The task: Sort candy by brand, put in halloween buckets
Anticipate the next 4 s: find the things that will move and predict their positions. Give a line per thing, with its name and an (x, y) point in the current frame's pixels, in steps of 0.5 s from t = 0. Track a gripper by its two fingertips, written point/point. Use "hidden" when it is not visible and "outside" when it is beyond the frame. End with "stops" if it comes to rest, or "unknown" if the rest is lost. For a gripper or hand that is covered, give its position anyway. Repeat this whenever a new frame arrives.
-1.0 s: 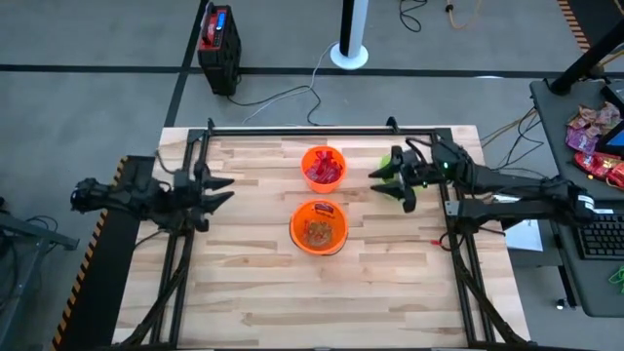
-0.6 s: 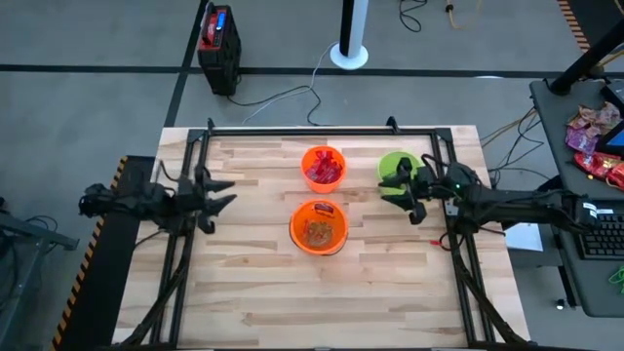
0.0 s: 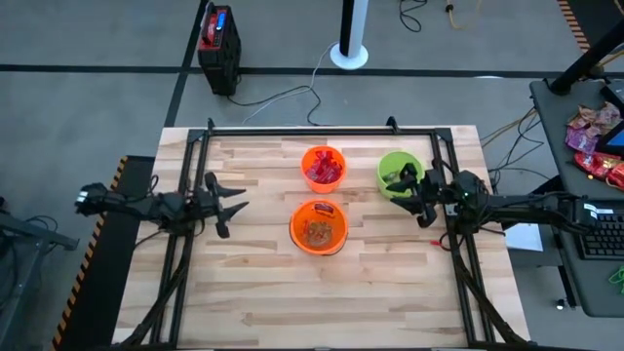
robot's right gripper: (390, 197)/(387, 187) (391, 202)/(386, 193) (391, 197)/(392, 188) (394, 212)/(394, 201) stops

